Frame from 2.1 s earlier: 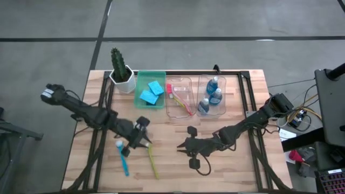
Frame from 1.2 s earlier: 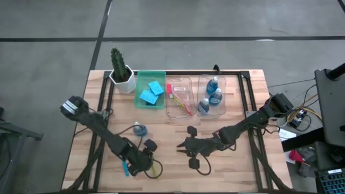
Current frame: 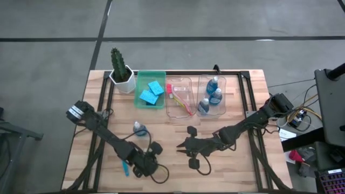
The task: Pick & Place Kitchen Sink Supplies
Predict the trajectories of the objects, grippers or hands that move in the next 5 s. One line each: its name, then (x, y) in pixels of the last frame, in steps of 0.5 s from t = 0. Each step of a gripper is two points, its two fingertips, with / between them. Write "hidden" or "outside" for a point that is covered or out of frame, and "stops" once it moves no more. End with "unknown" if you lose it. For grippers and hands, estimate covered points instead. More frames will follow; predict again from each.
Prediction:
yellow-green dish brush: (153, 158) (160, 152) (169, 136) (174, 110) (180, 99) (178, 100) (177, 103) (178, 105) stops
robot's left gripper: (157, 162)/(156, 162) (160, 153)/(160, 154) (165, 133)/(165, 133) (171, 106)/(170, 107) (176, 94)/(176, 94) (176, 95)/(176, 95) (176, 98)/(176, 98) (177, 101)/(177, 101) (178, 101)/(177, 102) (176, 98)/(175, 103) (171, 102)/(170, 108)
robot's right gripper: (177, 150)/(177, 147) (178, 154)/(177, 150) (180, 148)/(181, 145) (192, 136)/(192, 133) (196, 124)/(197, 121) stops

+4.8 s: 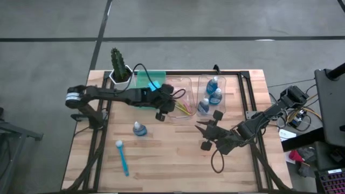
blue dish brush: (122, 157) (122, 157) (122, 157) (122, 157) (122, 157) (123, 157) (122, 157) (118, 157) (128, 158) (148, 156) (169, 154)
robot's left gripper: (174, 100)/(173, 106) (162, 110)/(162, 117) (147, 140)/(145, 146) (128, 158)/(130, 163) (119, 155)/(124, 158) (120, 152)/(125, 154) (120, 150)/(125, 152) (121, 151)/(122, 151) (131, 154)/(132, 154) (152, 140)/(153, 141) (160, 146)/(161, 147)

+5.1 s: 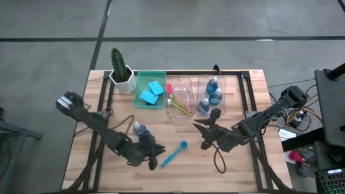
blue dish brush: (175, 154) (175, 154) (175, 154) (175, 152) (175, 149) (176, 141) (178, 115) (179, 102) (182, 98) stops
robot's left gripper: (164, 147)/(165, 149) (176, 147)/(178, 153) (176, 146)/(179, 152) (174, 148)/(176, 152) (175, 148)/(176, 149) (178, 139)/(179, 140) (179, 110)/(180, 111) (178, 91)/(179, 92) (178, 93)/(178, 93) (173, 105)/(174, 105) (166, 134)/(166, 136)

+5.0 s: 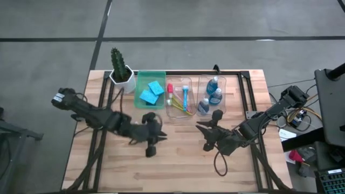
robot's left gripper: (166, 134)/(166, 136) (158, 142)/(160, 153) (142, 154)/(144, 162) (132, 142)/(136, 149) (130, 133)/(134, 139) (134, 130)/(138, 137) (137, 130)/(140, 138) (139, 128)/(143, 136) (140, 126)/(145, 134) (143, 126)/(146, 132) (143, 127)/(146, 132)

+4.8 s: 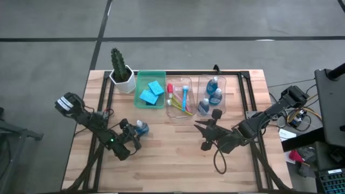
blue dish soap bottle: (142, 128) (145, 130) (150, 132) (159, 134) (167, 133) (172, 131) (173, 130) stops
robot's left gripper: (143, 127)/(146, 131) (145, 128)/(148, 133) (151, 131)/(153, 136) (160, 132)/(163, 138) (167, 131)/(170, 138) (173, 129)/(175, 135) (175, 126)/(177, 133) stops
robot's right gripper: (194, 124)/(195, 121) (192, 125)/(193, 122) (186, 137)/(186, 132) (184, 137)/(183, 126) (180, 134)/(179, 124) (178, 133)/(177, 122) (176, 130)/(175, 120) (168, 134)/(166, 125) (169, 135)/(167, 126) (169, 135)/(168, 129) (169, 134)/(168, 129)

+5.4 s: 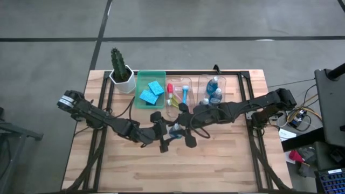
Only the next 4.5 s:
blue dish soap bottle: (176, 131) (176, 130) (187, 123) (198, 115) (208, 109) (215, 103) (217, 102) (216, 104) stops
robot's left gripper: (174, 121)/(178, 134) (169, 121)/(173, 133) (165, 122)/(169, 134) stops
robot's right gripper: (170, 134)/(169, 128) (171, 131)/(171, 126) (178, 123)/(178, 118) (190, 111)/(192, 106) (202, 106)/(203, 102) (215, 97)/(217, 94) (215, 95)/(218, 92) (214, 98)/(217, 96) stops

